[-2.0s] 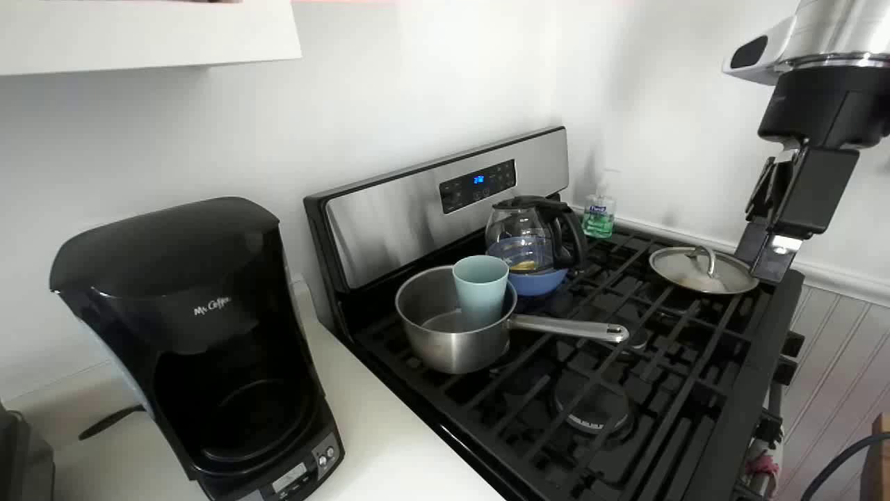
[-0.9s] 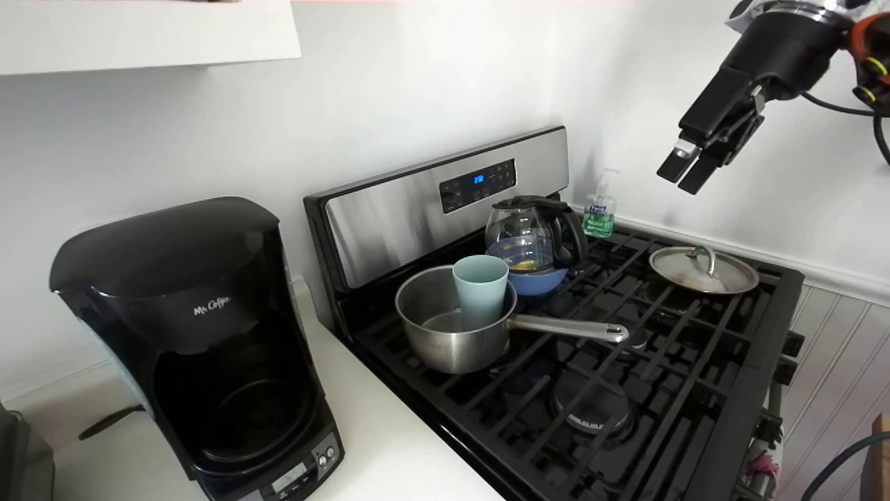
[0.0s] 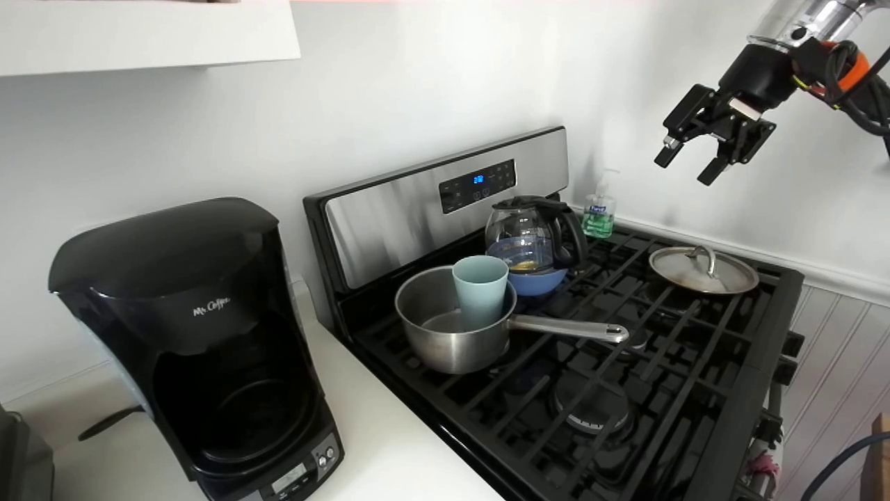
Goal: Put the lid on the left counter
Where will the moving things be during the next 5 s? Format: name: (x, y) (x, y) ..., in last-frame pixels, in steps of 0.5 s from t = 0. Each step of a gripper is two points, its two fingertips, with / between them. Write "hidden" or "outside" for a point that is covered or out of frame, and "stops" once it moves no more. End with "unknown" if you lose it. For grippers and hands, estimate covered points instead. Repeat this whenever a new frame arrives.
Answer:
gripper: (701, 183)/(662, 167) (701, 183)/(661, 167) (717, 194)/(674, 179) (744, 208)/(698, 193) (741, 207)/(695, 192) (741, 207)/(695, 192) (753, 213)/(704, 204) (752, 237)/(703, 235) (721, 244)/(676, 244) (708, 255)/(683, 255) (706, 253)/(699, 254)

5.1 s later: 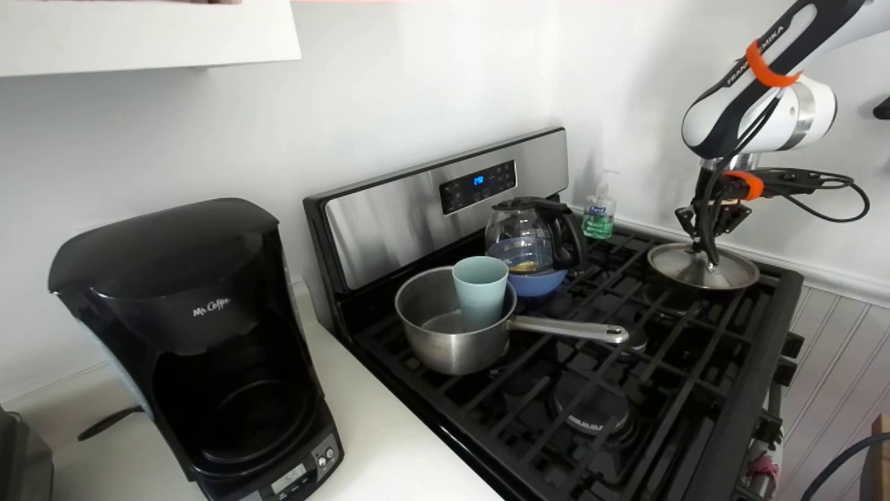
steel pot lid: (704, 266) (734, 259) (730, 292) (715, 328) (682, 355) (582, 382) (548, 384) (538, 416) (515, 449) (467, 464) (419, 479)
gripper: (705, 250)/(698, 250) (728, 238)/(722, 239) (714, 269)/(711, 273) (702, 297)/(702, 302) (656, 325)/(659, 332) (556, 360)/(561, 368) (520, 356)/(526, 363) (521, 388)/(528, 396) (478, 425)/(488, 432) (431, 432)/(441, 437) (407, 460)/(419, 463)

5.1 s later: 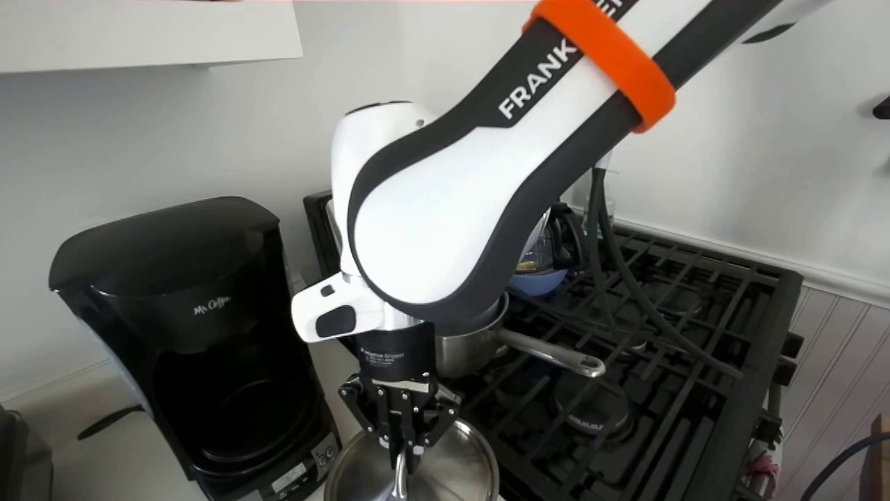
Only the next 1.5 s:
steel pot lid: (413, 482) (410, 494) (400, 498) (403, 498)
gripper: (402, 463)/(414, 465) (393, 497)/(406, 498) outside (366, 476)/(431, 479)

